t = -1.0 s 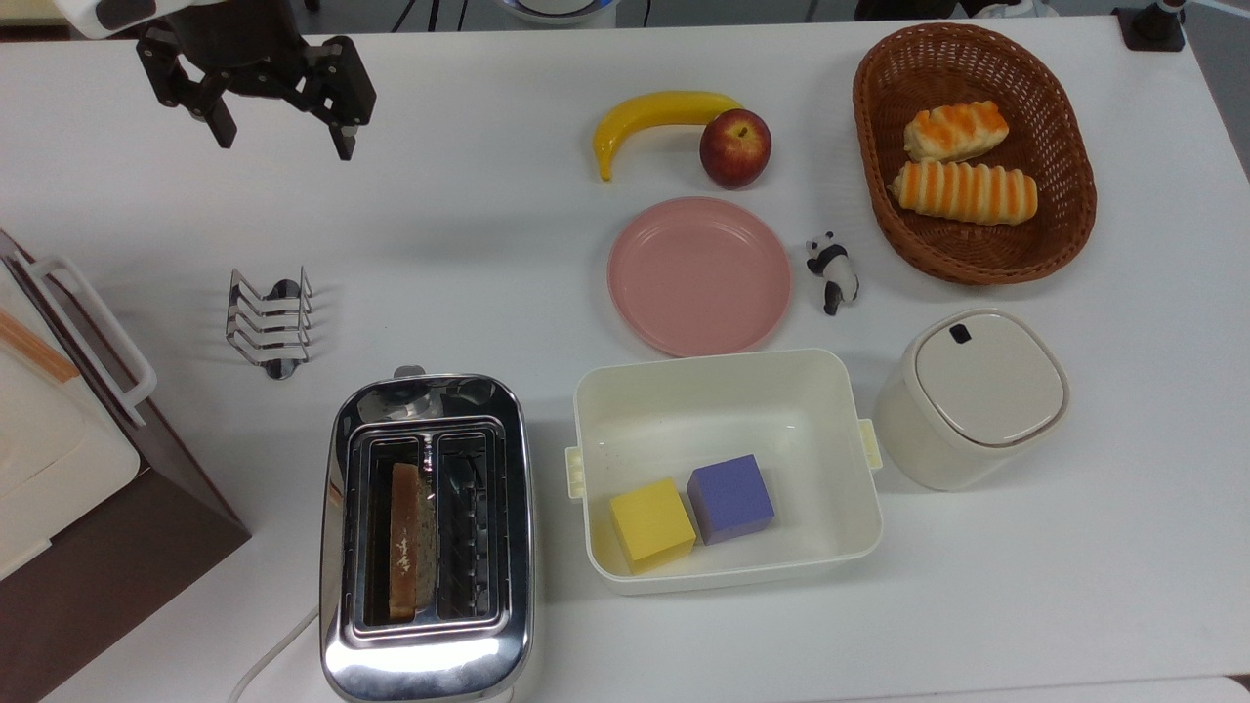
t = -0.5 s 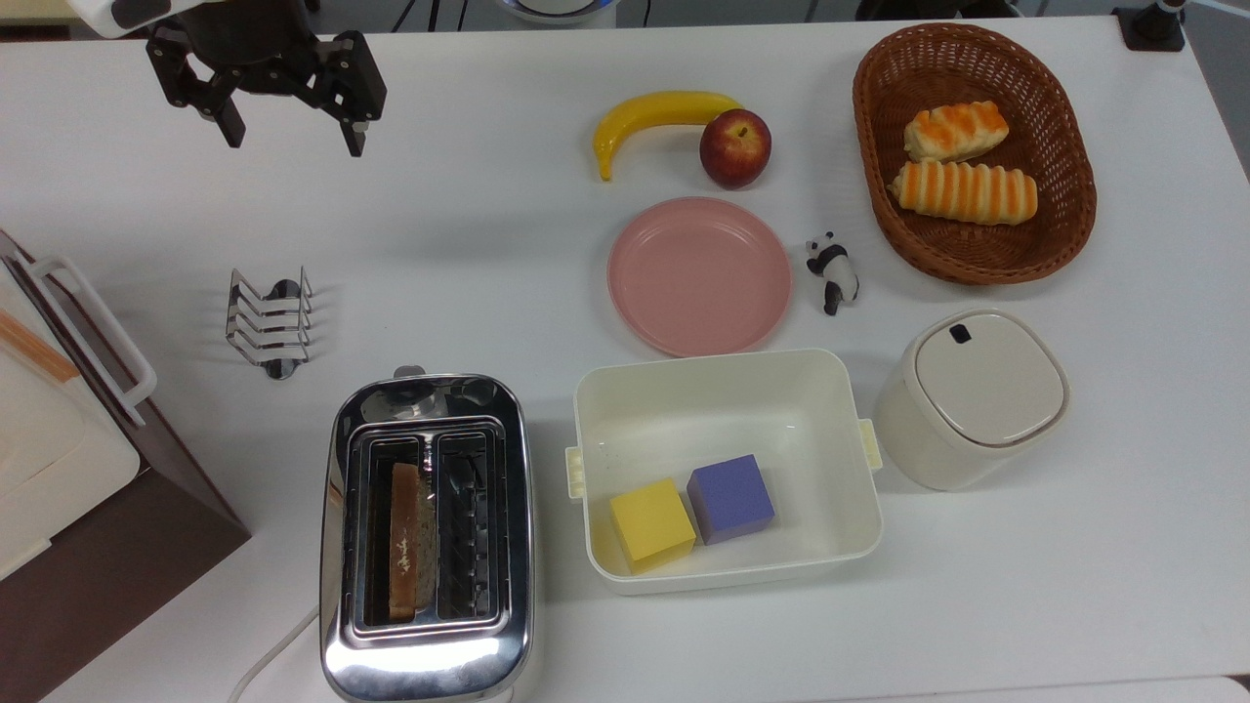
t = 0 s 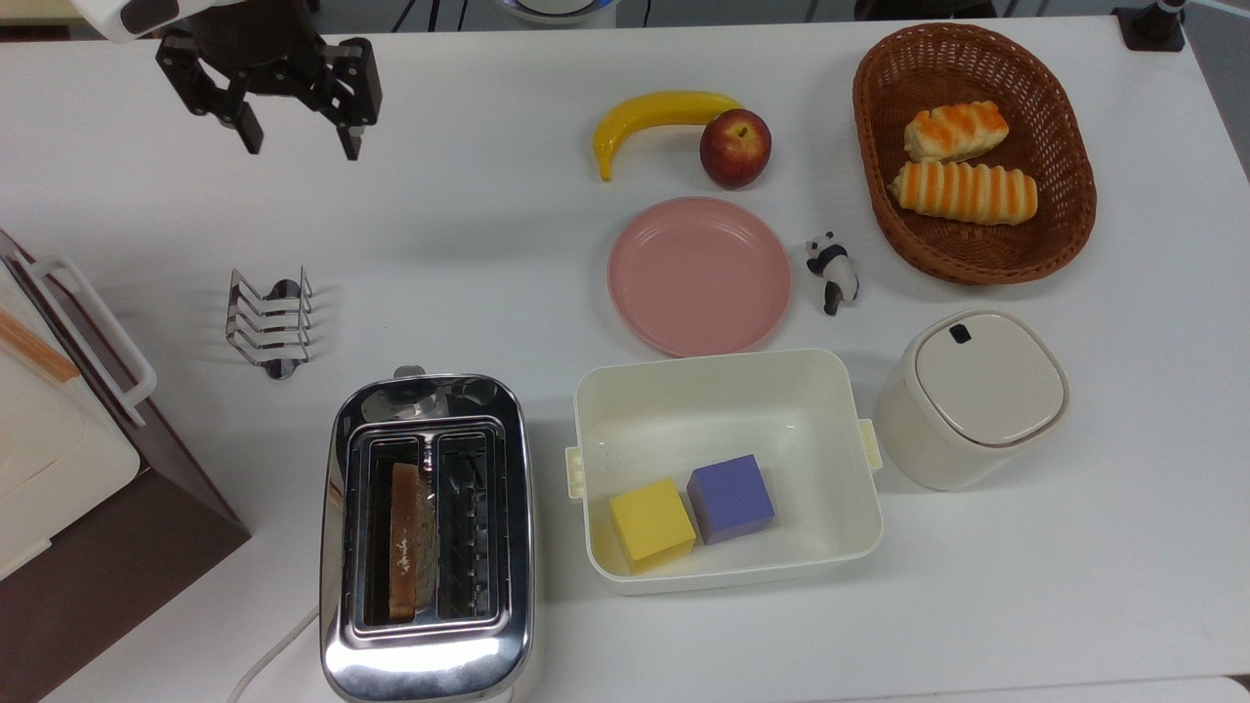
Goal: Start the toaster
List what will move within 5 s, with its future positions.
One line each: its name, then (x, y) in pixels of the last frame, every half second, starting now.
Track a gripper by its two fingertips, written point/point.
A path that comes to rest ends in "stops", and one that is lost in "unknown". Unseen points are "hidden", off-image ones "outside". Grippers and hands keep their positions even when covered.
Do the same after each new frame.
gripper: (259, 145)/(352, 151) (313, 158)/(315, 158) (321, 163)/(322, 163) (337, 199)/(338, 199) (341, 260)/(342, 260) (386, 339)/(387, 339) (415, 378)/(416, 378) (417, 380)/(418, 380) (416, 379)/(417, 379) (426, 394)/(426, 394) (424, 396)/(426, 396)

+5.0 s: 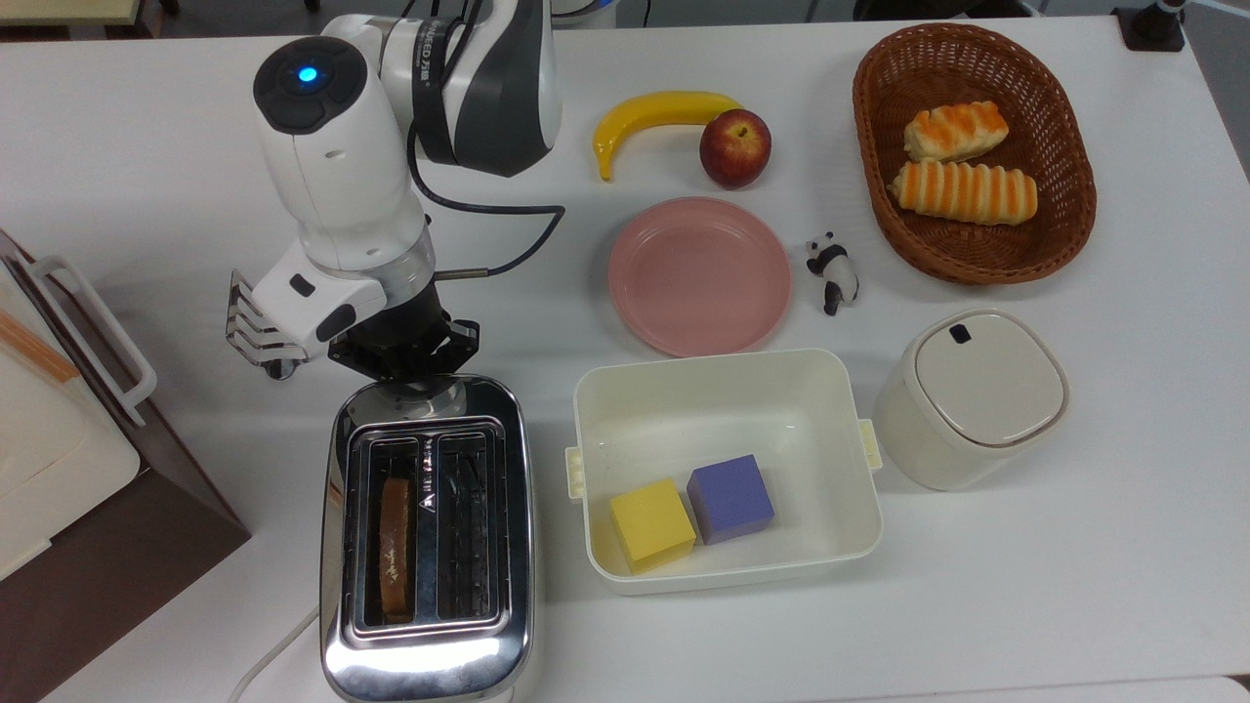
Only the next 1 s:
gripper: (423, 396)/(426, 396) (387, 377)/(400, 376) (365, 263)/(419, 261)

